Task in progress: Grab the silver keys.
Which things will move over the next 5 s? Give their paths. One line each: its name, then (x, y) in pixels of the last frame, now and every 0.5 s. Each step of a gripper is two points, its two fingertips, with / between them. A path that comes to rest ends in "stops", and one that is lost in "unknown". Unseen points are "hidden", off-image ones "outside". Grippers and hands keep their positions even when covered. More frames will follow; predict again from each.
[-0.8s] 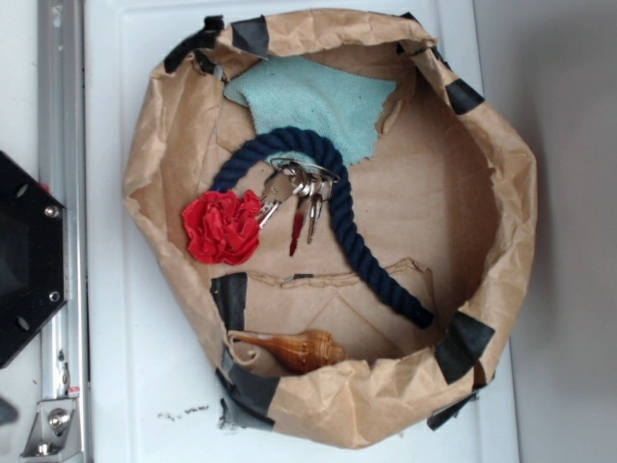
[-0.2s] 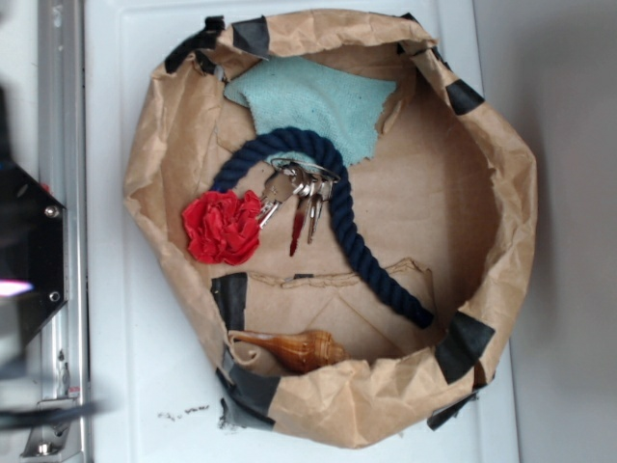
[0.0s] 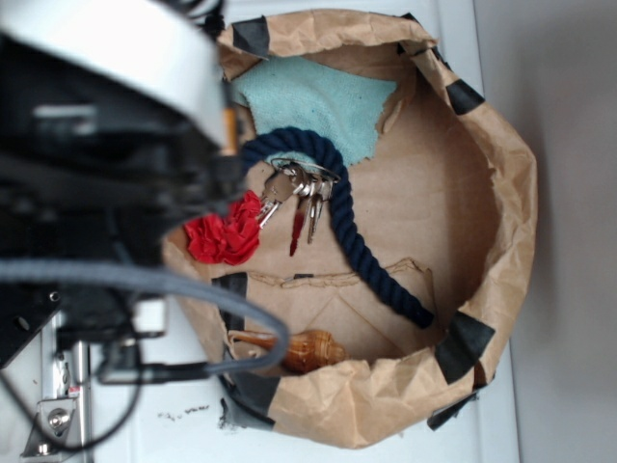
black robot gripper: (101, 280)/(111, 193) (170, 248)/(187, 165) (264, 222)/(283, 143) (304, 212)/(323, 135) (295, 209)/(313, 138) (285, 206)/(300, 142) (275, 203)/(287, 147) (266, 206)/(279, 149) (272, 217)/(283, 159) (282, 217)/(291, 166) (289, 207)/(295, 174)

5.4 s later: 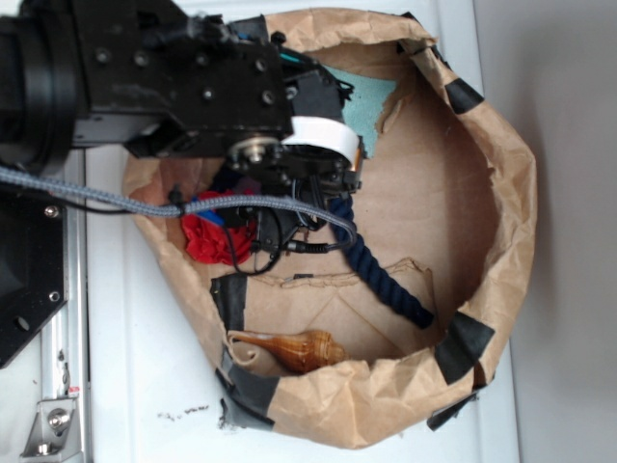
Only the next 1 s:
black robot gripper: (287, 198)/(291, 183) (287, 180)/(291, 165) (287, 163)/(291, 147)

